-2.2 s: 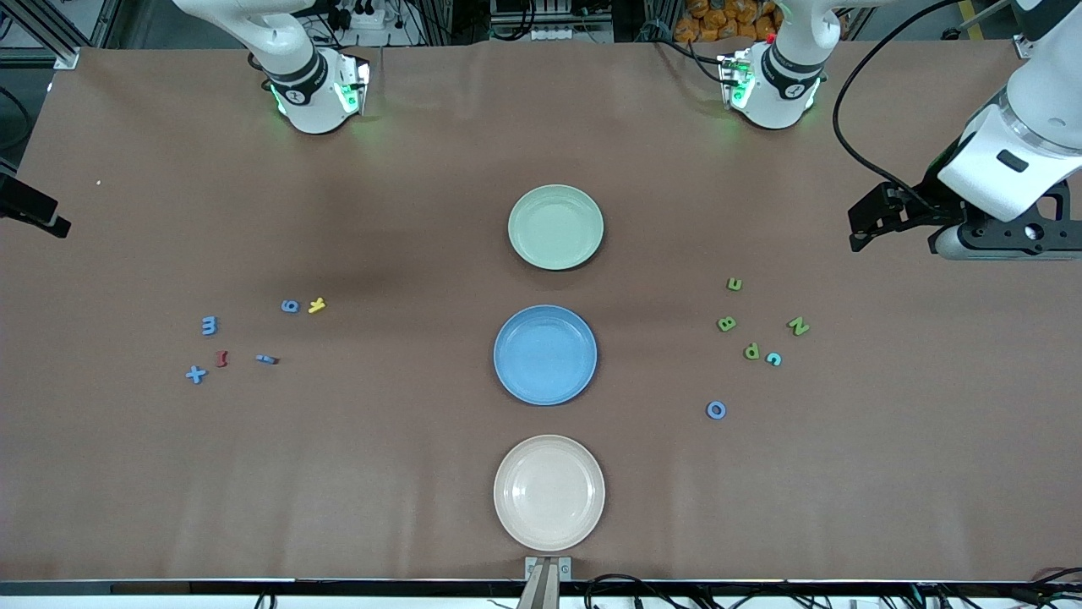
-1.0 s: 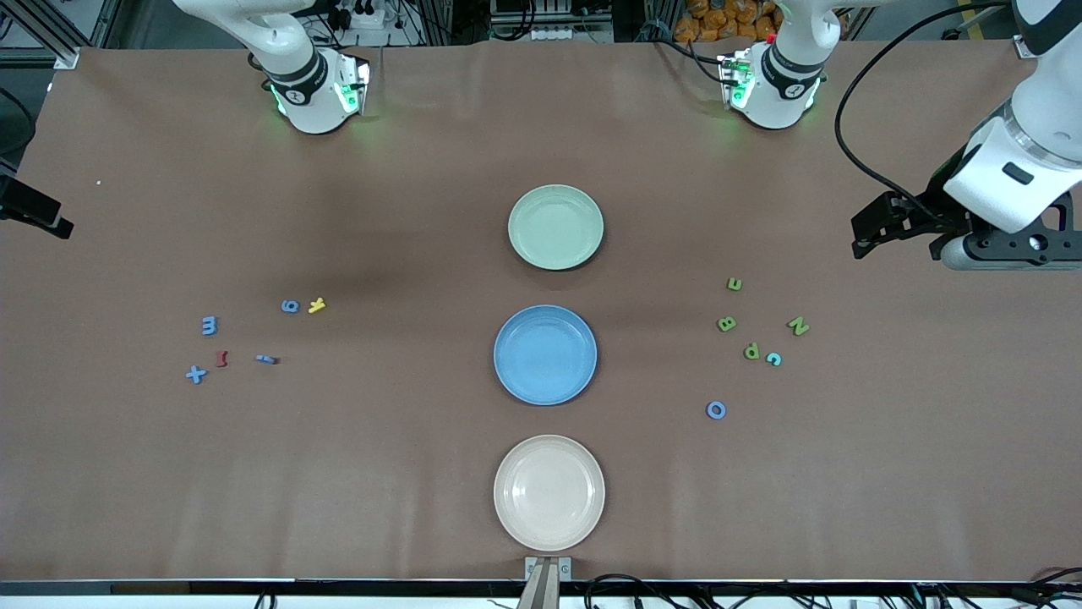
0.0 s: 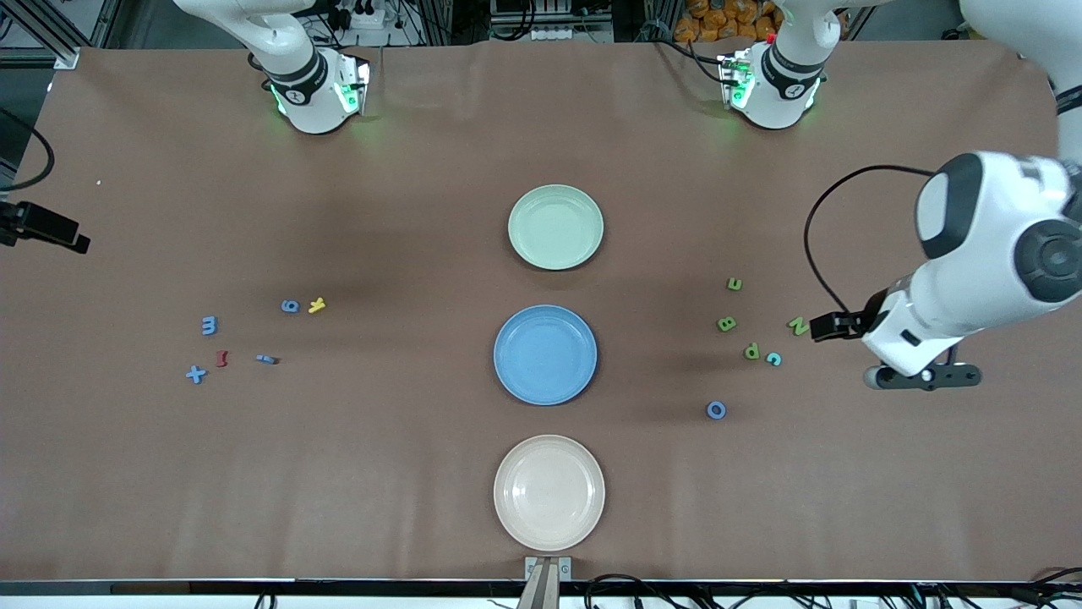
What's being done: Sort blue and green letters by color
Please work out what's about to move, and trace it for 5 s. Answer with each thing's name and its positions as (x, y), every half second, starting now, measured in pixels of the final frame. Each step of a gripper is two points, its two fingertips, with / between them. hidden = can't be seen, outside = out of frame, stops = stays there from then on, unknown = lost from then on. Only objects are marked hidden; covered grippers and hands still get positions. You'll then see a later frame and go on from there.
robot's left gripper: (818, 337)/(876, 335) (756, 343)/(805, 339) (720, 333)/(763, 330) (729, 345)/(771, 341) (730, 356)/(772, 352) (735, 363)/(778, 359) (730, 359)/(773, 354) (731, 359)/(773, 354) (740, 359)/(754, 357) (734, 368)/(747, 366) (659, 336)/(671, 333)
robot's right gripper: (20, 240)/(86, 246) (45, 279)/(103, 288) (122, 330)/(163, 354) (186, 347)/(209, 385) (217, 364)/(215, 411) (238, 355)/(233, 399) (259, 351)/(255, 393) (265, 343)/(261, 384) (271, 345)/(271, 366) (269, 352)/(270, 357) (297, 363)/(299, 366)

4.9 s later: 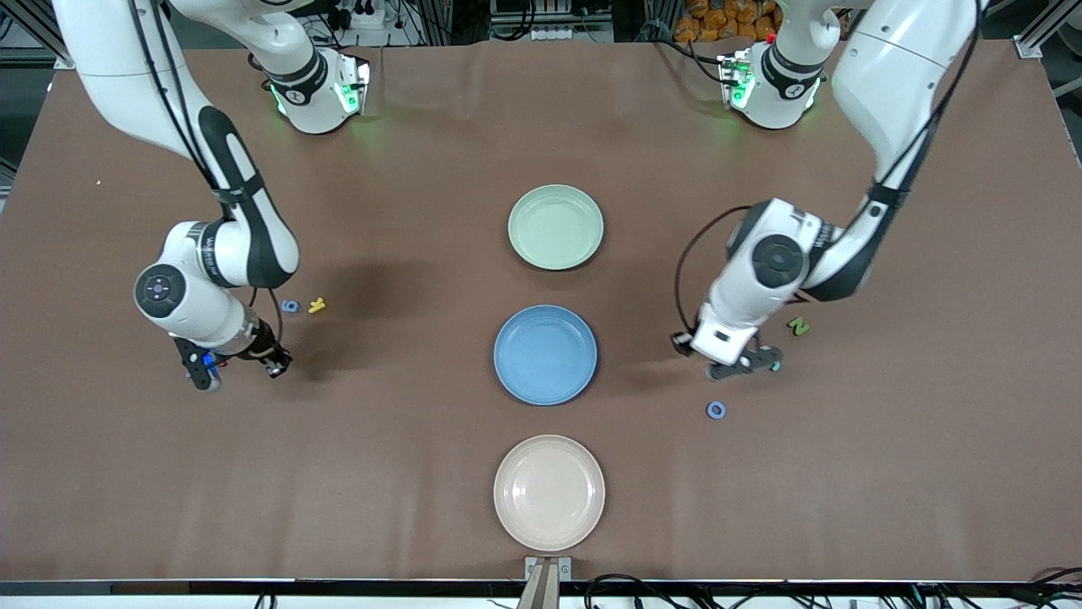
robot's left gripper: (686, 354)/(698, 350) (603, 294)/(615, 290) (586, 254)/(598, 250) (569, 241)/(594, 230) (594, 273)/(635, 254) (662, 316)/(704, 299) (697, 321)/(738, 309) (698, 299)/(741, 298) (695, 277)/(737, 282) (711, 277)/(753, 286) (717, 280)/(759, 290)
robot's right gripper: (284, 356)/(286, 360) (351, 366)/(354, 369) (440, 357)/(444, 359) (498, 347)/(502, 348) (531, 330)/(545, 335) (485, 331)/(528, 341) (379, 346)/(426, 355) (255, 344)/(299, 365) (205, 331)/(238, 366) (225, 304)/(235, 350) (252, 296)/(253, 338)

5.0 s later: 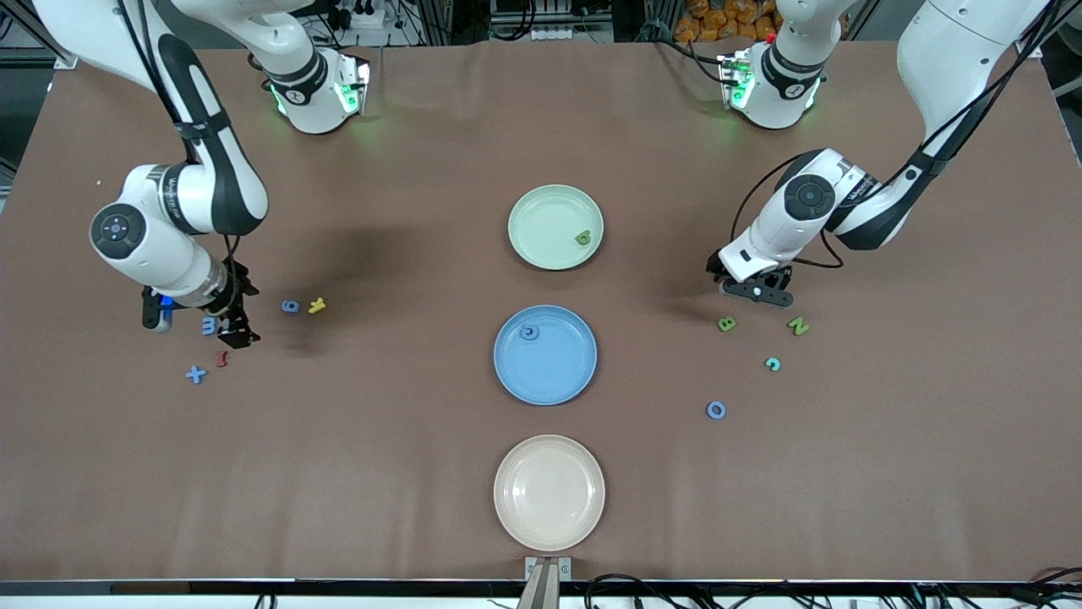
robot's left gripper: (717, 280)/(759, 290) (714, 279)/(755, 289) (720, 287)/(736, 290) (719, 289)/(731, 291) (691, 298)/(703, 300) (635, 279)/(647, 280) (571, 243)/(584, 243) (549, 226)/(564, 225) (556, 245)/(597, 239) (618, 306)/(662, 296) (678, 335)/(719, 320)
robot's right gripper: (254, 295)/(255, 338) (267, 288)/(267, 328) (279, 287)/(279, 327) (286, 289)/(287, 326) (291, 305)/(292, 317) (288, 306)/(292, 316) (263, 319)/(270, 329) (289, 337)/(299, 345) (356, 362)/(368, 365) (446, 359)/(459, 361) (520, 326)/(532, 326)

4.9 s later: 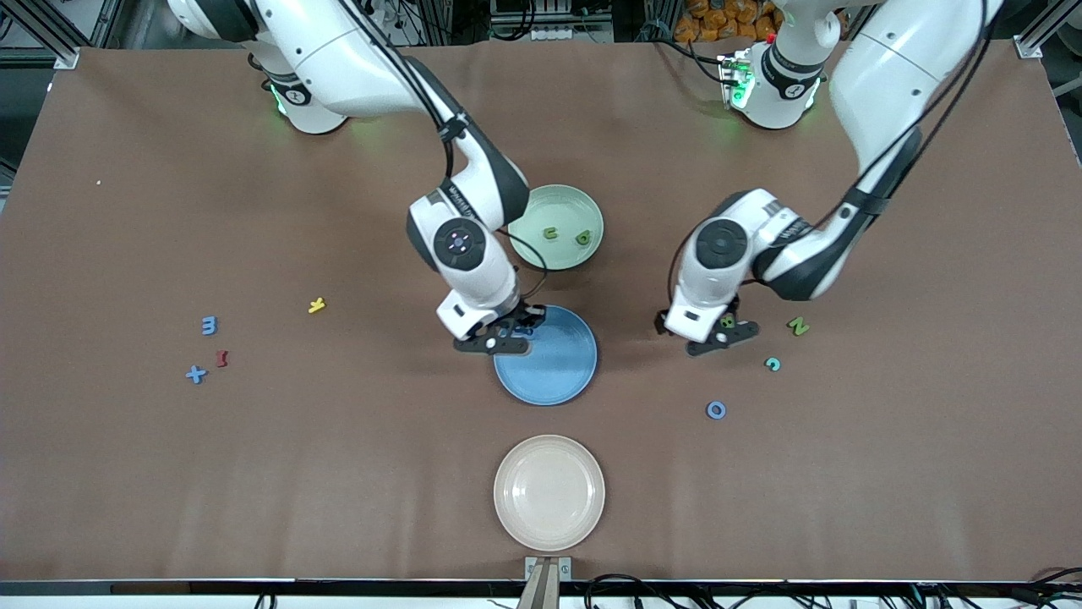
robot's left gripper: (671, 333)/(714, 318) (713, 340)/(751, 322) (720, 338)/(755, 317) (715, 334)/(750, 313) (708, 333)/(741, 310) (707, 333)/(739, 310) (711, 333)/(733, 317) (716, 334)/(729, 325) (677, 335)/(690, 328) (597, 294)/(612, 289) (537, 237)/(552, 234)
robot's right gripper: (514, 328)/(527, 328) (530, 325)/(548, 325) (500, 339)/(546, 339) (422, 376)/(469, 371) (290, 374)/(340, 372) (182, 370)/(236, 362) (154, 343)/(205, 339) (164, 323)/(211, 321) (169, 311)/(213, 308) (180, 314)/(223, 312) (186, 319)/(228, 319)

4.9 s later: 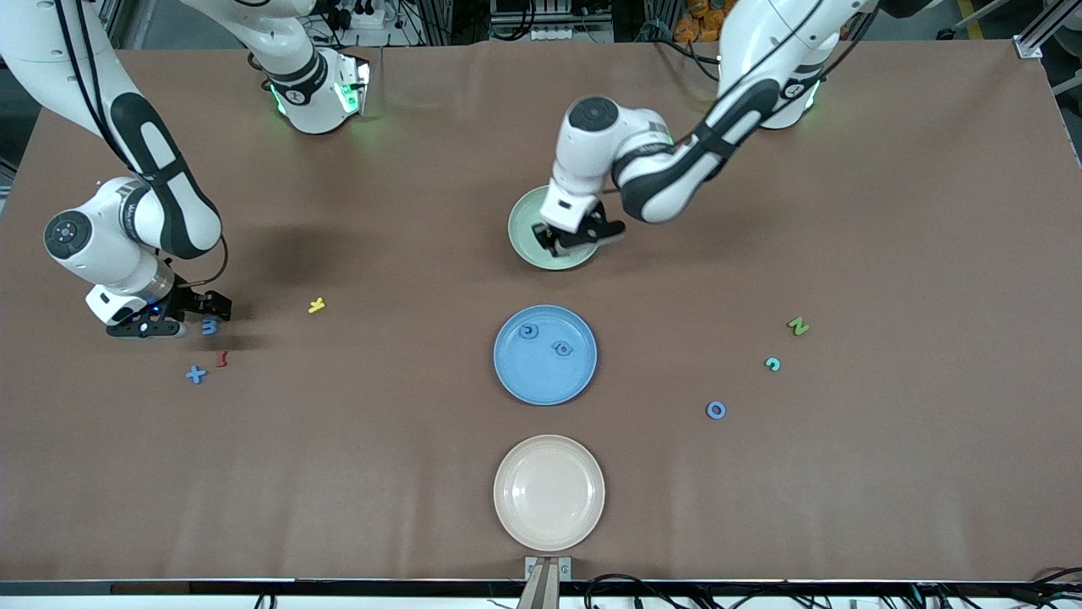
blue letter E: (210, 325) (210, 325) (210, 325) (210, 334) (229, 356) (300, 379) (393, 394) (477, 376) (513, 369) (533, 365) (533, 365)
robot's left gripper: (551, 251)/(565, 247) (534, 236)/(565, 228) (586, 289)/(624, 272) (646, 326)/(682, 306) (698, 337)/(735, 318) (733, 335)/(772, 317) (765, 340)/(802, 321) (782, 341)/(818, 322) (778, 338)/(814, 320) (783, 337)/(805, 326) (786, 336)/(800, 329)
robot's right gripper: (184, 318)/(227, 317) (191, 321)/(230, 321) (205, 323)/(221, 323) (205, 331)/(218, 330) (223, 351)/(235, 352) (281, 374)/(292, 379) (394, 389)/(403, 396) (480, 369)/(490, 377) (529, 349)/(546, 361) (486, 348)/(524, 369) (389, 386)/(430, 403)

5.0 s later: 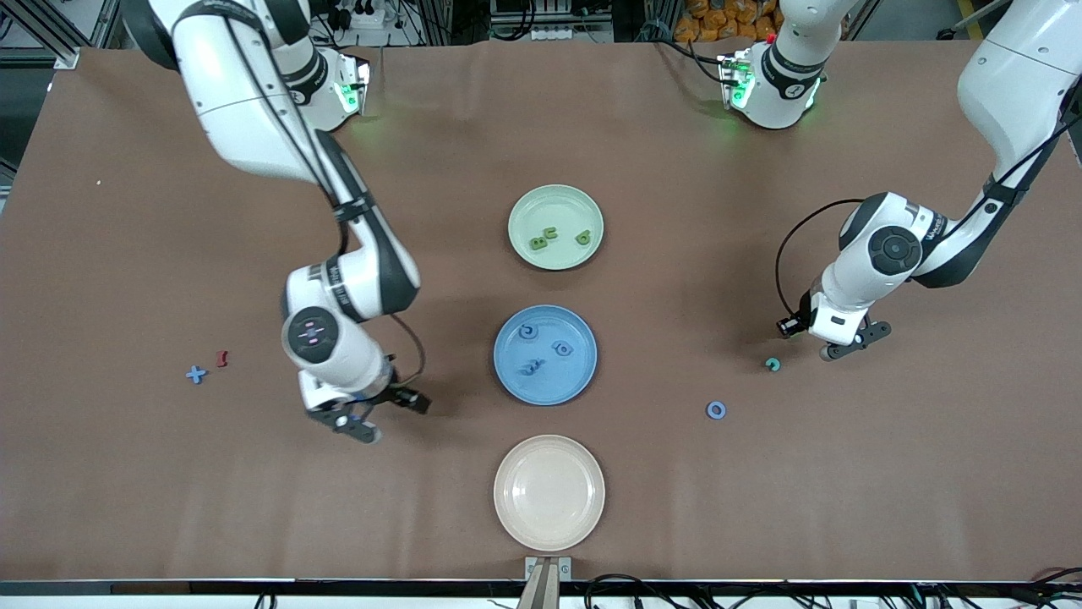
robot's left gripper: (785, 336)/(799, 329) (730, 332)/(745, 327) (626, 288)/(640, 282) (565, 235)/(580, 229) (561, 233)/(588, 220) (603, 314)/(636, 285) (652, 341)/(679, 308) (681, 341)/(713, 311) (703, 328)/(743, 308) (718, 297)/(764, 284) (739, 287)/(790, 280)
robot's right gripper: (381, 389)/(422, 406) (255, 403)/(293, 424) (183, 383)/(220, 406) (154, 358)/(190, 380) (159, 349)/(192, 372) (168, 352)/(201, 373) (172, 355)/(205, 377) (174, 357)/(206, 378) (183, 365)/(201, 376) (185, 368)/(197, 376) (184, 384)/(197, 392)

